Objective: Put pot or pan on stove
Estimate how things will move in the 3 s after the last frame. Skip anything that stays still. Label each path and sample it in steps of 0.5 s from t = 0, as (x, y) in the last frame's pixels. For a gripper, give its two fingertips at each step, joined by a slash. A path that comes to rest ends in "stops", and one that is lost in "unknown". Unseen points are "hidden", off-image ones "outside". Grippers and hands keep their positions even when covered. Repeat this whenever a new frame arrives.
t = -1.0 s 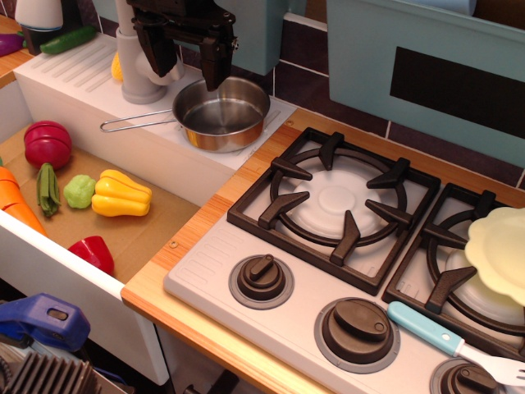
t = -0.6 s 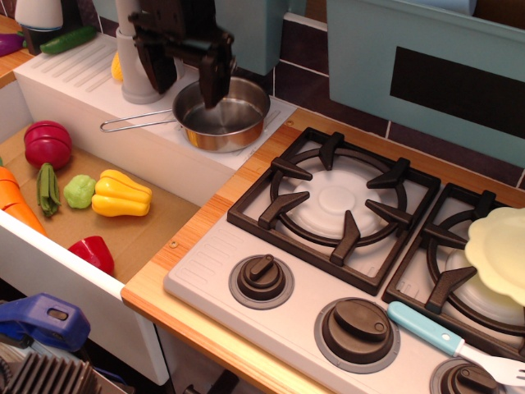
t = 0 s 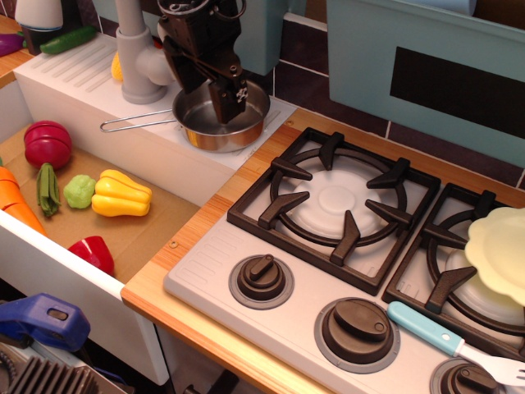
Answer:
steel pan: (220, 114) (220, 114) (220, 114) (220, 114) (205, 123) (220, 121) (282, 140)
black robot gripper: (188, 92)/(225, 123) (204, 105)/(238, 135) (208, 123)/(241, 149) (211, 132)/(241, 157) (221, 140)/(237, 153) (257, 139)/(266, 146) (327, 153)/(340, 160)

